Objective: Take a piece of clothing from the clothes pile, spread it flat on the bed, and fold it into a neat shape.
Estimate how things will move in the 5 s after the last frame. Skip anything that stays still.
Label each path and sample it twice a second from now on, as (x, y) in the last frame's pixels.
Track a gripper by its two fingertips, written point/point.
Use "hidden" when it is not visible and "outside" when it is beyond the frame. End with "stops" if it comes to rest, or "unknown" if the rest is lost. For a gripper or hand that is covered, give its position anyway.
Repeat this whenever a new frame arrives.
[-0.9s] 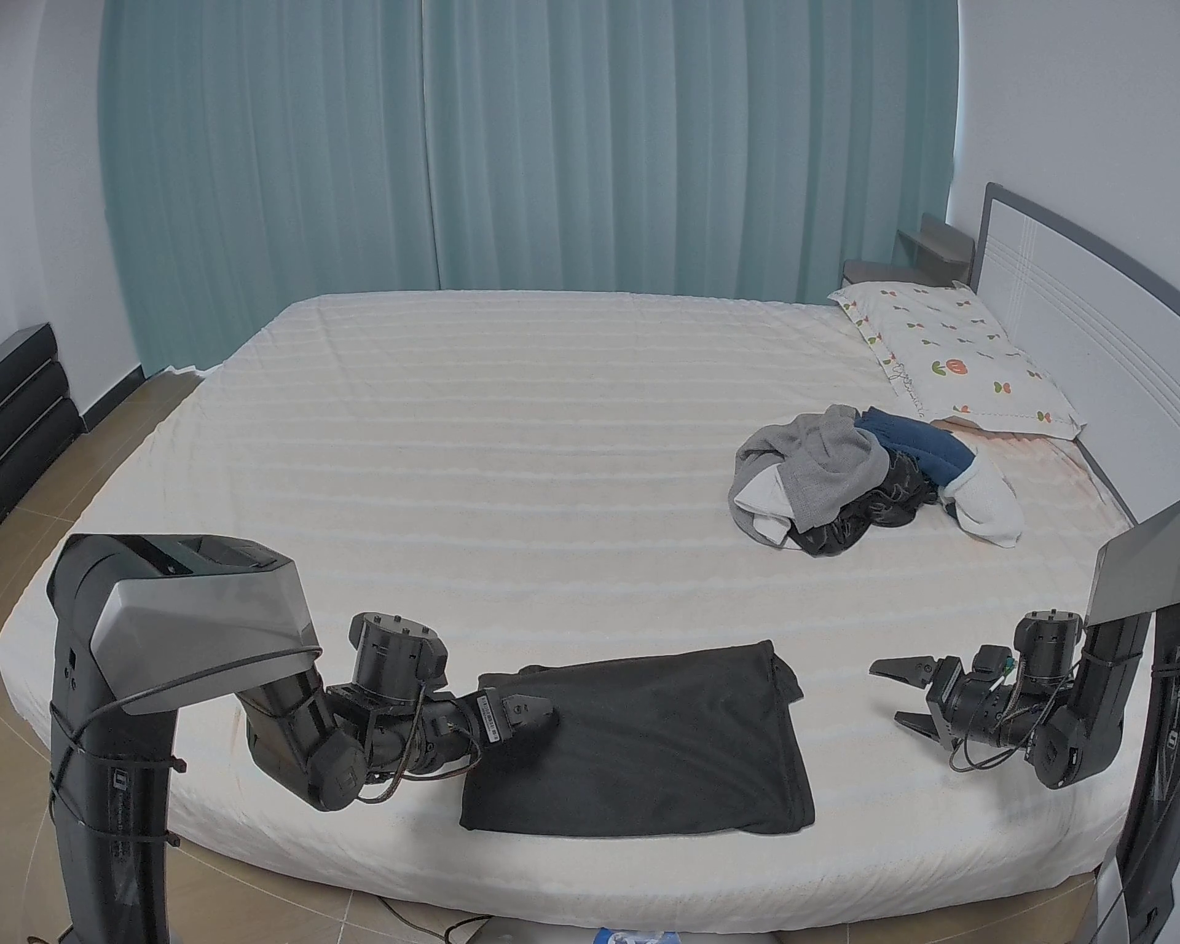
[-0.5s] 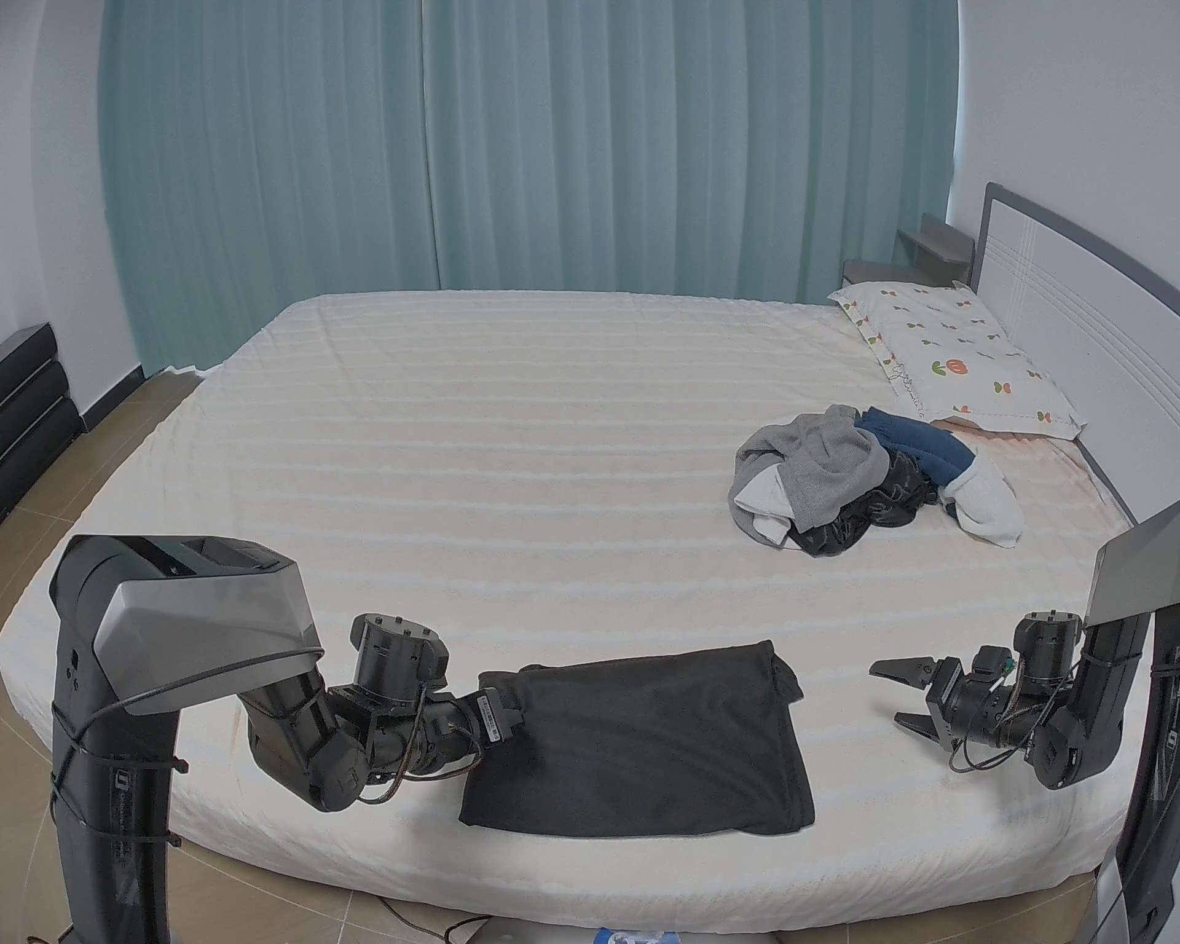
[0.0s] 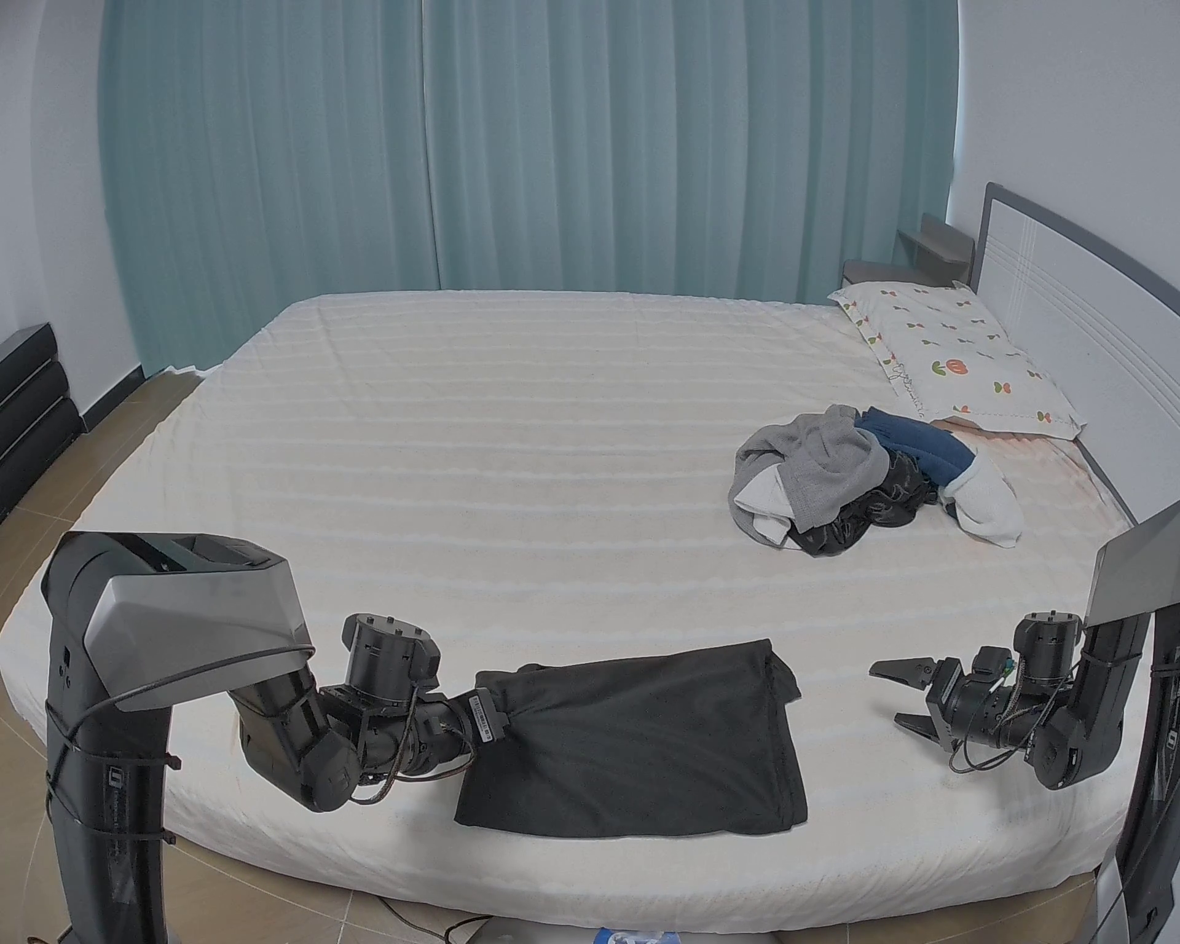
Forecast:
robot's left gripper: (499, 719)/(504, 717) (485, 713)/(490, 711) (481, 712)/(485, 710) (480, 711)/(485, 708) (481, 710)/(485, 707) (482, 718)/(491, 714) (454, 731)/(522, 698) (425, 683)/(489, 643) (341, 622)/(411, 579) (195, 582)/(274, 551) (69, 652)/(146, 649)
robot's right gripper: (877, 661)/(900, 709) (877, 661)/(900, 709) (877, 661)/(900, 709) (877, 661)/(900, 709) (877, 661)/(900, 709) (877, 661)/(900, 709) (877, 661)/(900, 709) (876, 657)/(900, 705) (920, 606)/(942, 652) (1010, 644)/(1039, 667) (1063, 777)/(1100, 747)

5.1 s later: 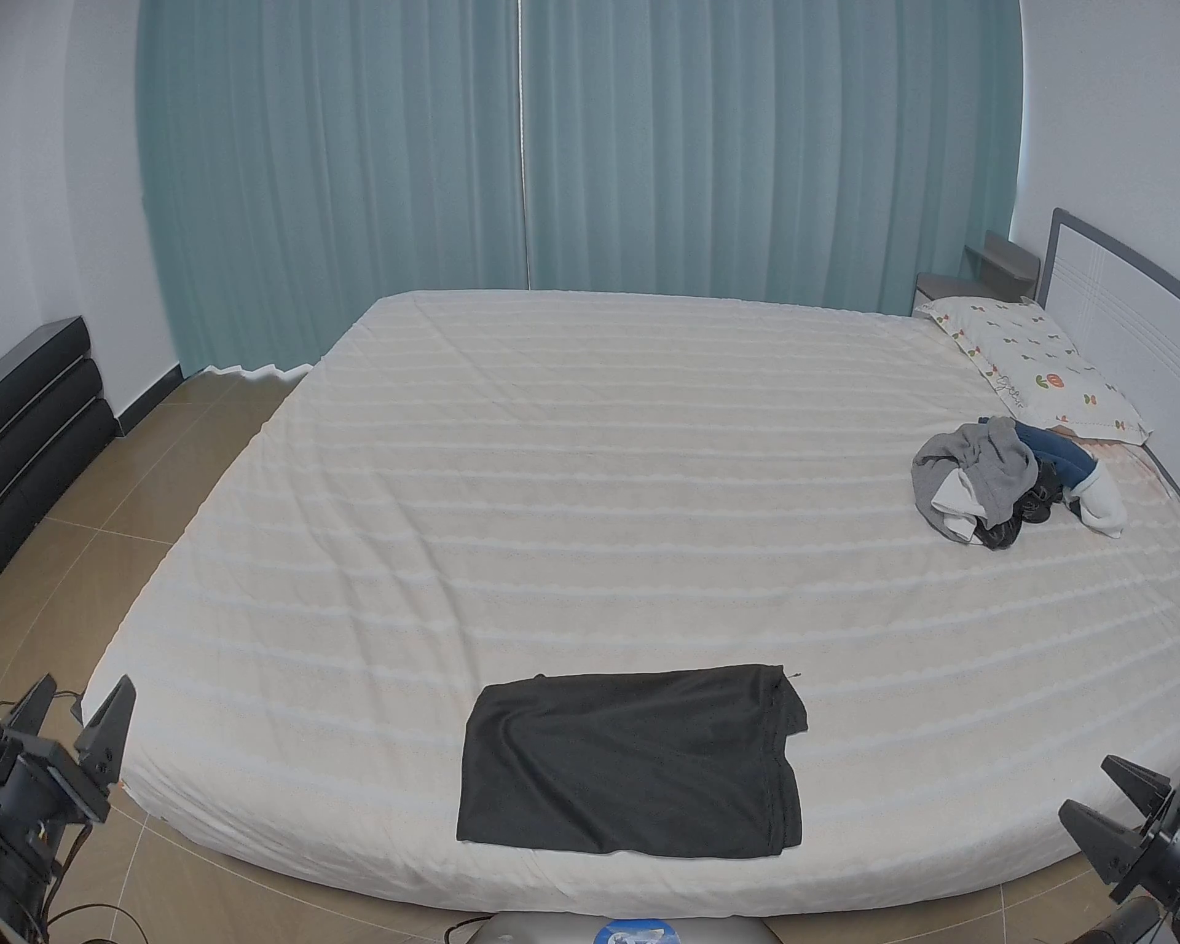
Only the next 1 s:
robot's left gripper: (53, 678)/(128, 681) outside/(59, 758) (30, 766)/(111, 807)
robot's right gripper: (1072, 792)/(1110, 754) (1102, 822)/(1148, 762) (1108, 794)/(1175, 742)

